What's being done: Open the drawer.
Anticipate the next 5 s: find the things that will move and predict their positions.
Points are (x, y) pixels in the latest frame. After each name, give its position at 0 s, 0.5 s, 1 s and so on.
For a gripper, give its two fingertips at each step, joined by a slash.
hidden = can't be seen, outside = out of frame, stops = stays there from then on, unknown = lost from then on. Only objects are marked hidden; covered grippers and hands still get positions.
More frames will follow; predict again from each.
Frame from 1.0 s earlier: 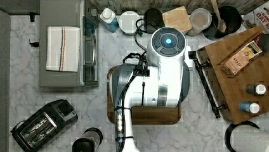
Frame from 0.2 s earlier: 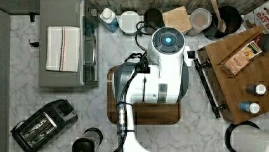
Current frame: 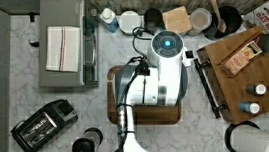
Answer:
wooden drawer with black handle: (235, 76) (235, 76) (235, 76) (235, 76) (235, 76) (235, 76) (235, 76) (235, 76) (235, 76) (233, 77) (230, 78)
gripper: (168, 79)/(150, 68) (171, 82)/(150, 82) (190, 83)/(170, 86) (207, 83)/(187, 86) (203, 79)/(186, 86) (209, 79)/(192, 85) (217, 77)/(199, 83) (216, 83)/(198, 88) (211, 86)/(194, 90) (208, 90)/(192, 96) (204, 91)/(189, 96)

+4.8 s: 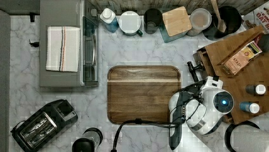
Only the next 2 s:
wooden drawer with black handle: (230, 78) (228, 79) (218, 83) (208, 88) (202, 90)
gripper: (205, 91)/(189, 98) (202, 91)/(187, 96) (190, 96)/(174, 101) (174, 100)/(158, 105) (172, 101)/(156, 107)

